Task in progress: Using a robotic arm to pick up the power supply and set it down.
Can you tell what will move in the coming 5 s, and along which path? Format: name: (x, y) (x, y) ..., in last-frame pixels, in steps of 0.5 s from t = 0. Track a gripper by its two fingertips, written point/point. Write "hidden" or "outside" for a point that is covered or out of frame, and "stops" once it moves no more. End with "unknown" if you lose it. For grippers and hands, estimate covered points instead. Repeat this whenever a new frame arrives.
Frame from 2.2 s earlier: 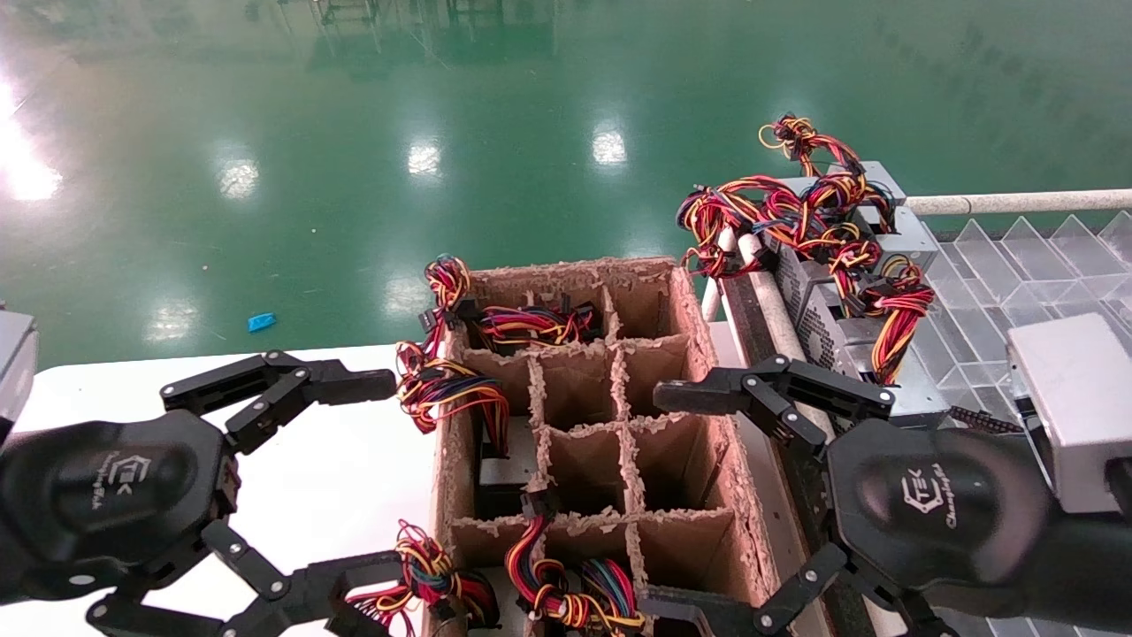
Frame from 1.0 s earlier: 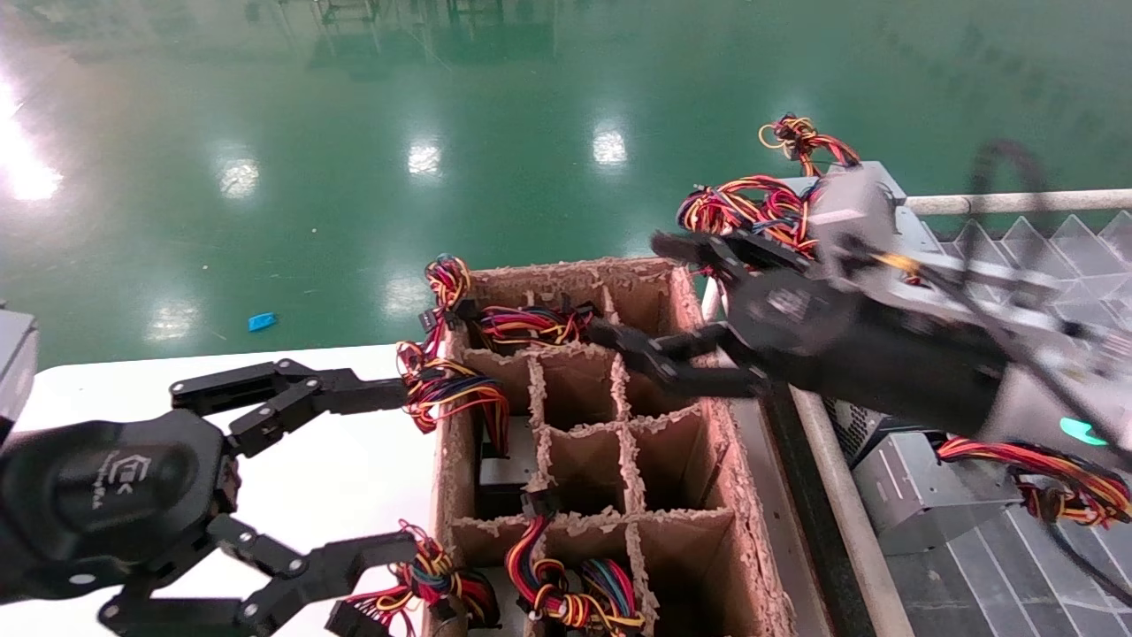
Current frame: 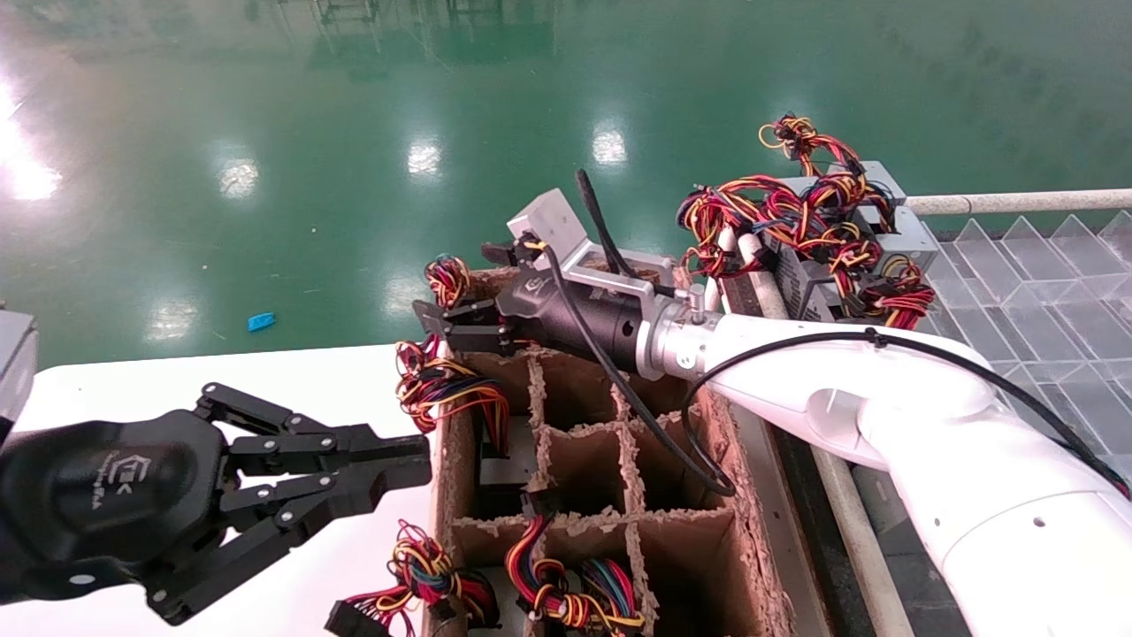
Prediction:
grey power supply with coloured cables: (490, 359) (490, 359) (490, 359) (490, 355) (488, 332) (503, 253) (551, 171) (725, 113) (950, 81) (1076, 197) (1038, 303)
robot's right gripper: (442, 324)/(492, 275) (437, 325)/(483, 284) (444, 317)/(473, 292) (452, 306)/(462, 297) (446, 238)/(452, 232) (466, 85)/(471, 74) outside outside outside outside outside

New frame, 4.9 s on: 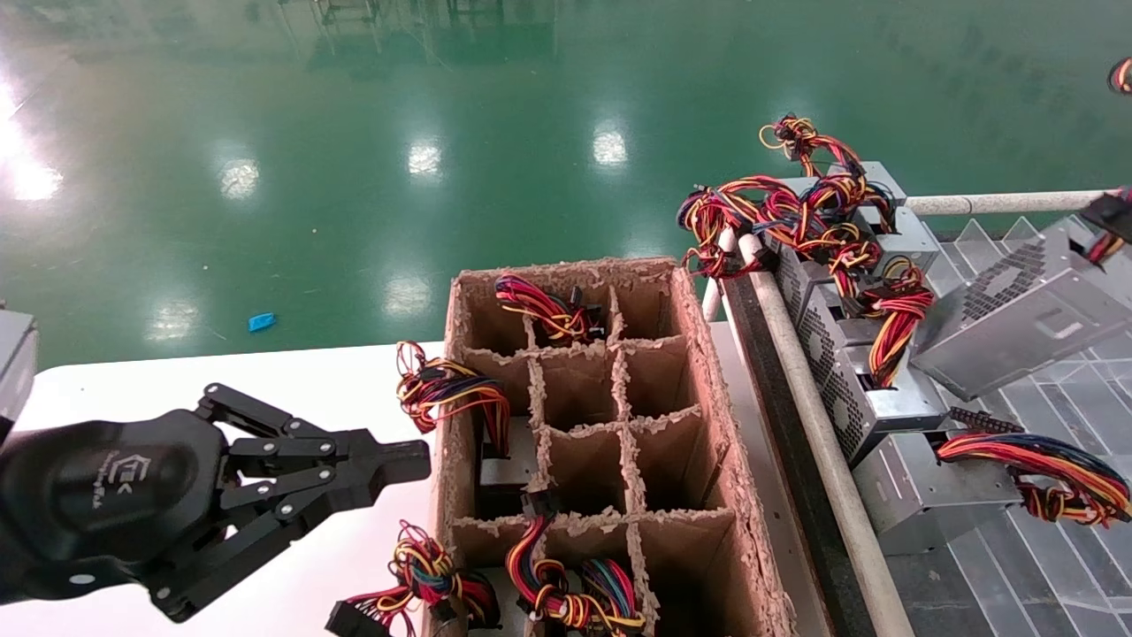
grey power supply with coloured cables: (1035, 301) (1051, 313) (1011, 291) (975, 287) (973, 297) (963, 296) (925, 296) (910, 297) stops
robot's right gripper: outside outside (1129, 123)/outside (1082, 138)/(1091, 127) (1072, 157)/(1081, 146) (1047, 159)/(1055, 149) (962, 166)/(969, 156) (925, 177)/(932, 168) (930, 182)/(943, 164) (914, 172)/(950, 126) (835, 240)/(881, 169)

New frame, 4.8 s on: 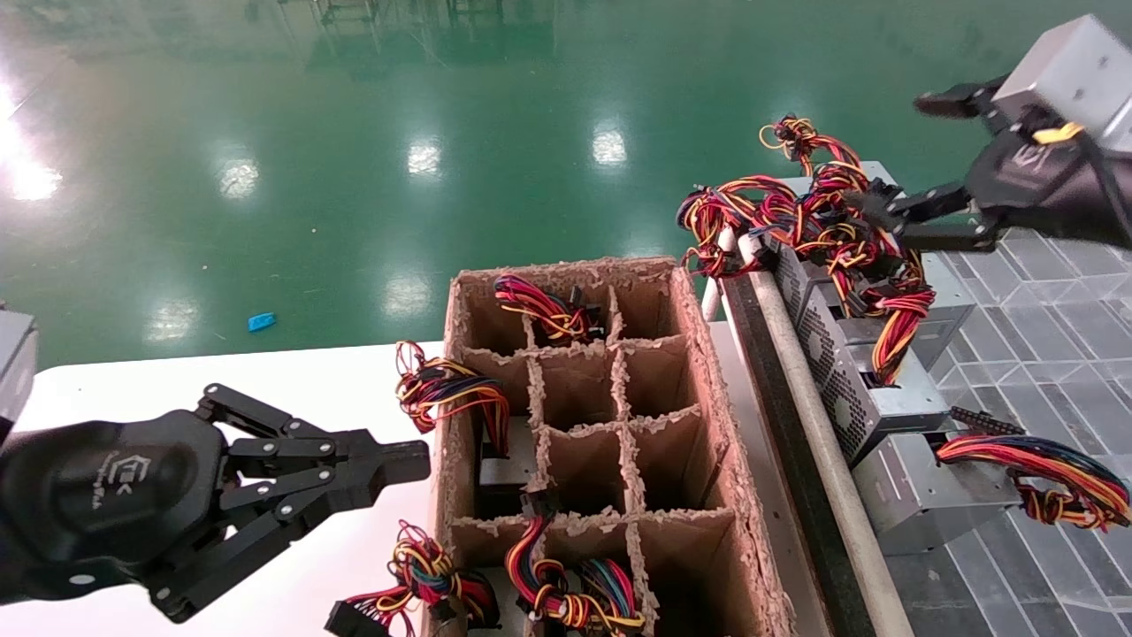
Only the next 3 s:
robot's left gripper: (432, 467)/(431, 458) (432, 467)/(431, 458) (431, 478)/(430, 448) (425, 513)/(420, 420) (408, 551)/(402, 395) (399, 564)/(395, 388) (399, 565)/(394, 388)
robot's right gripper: (868, 207)/(915, 141) (777, 304)/(817, 226) (710, 395)/(740, 305) (676, 504)/(693, 384) (688, 619)/(689, 451) stops

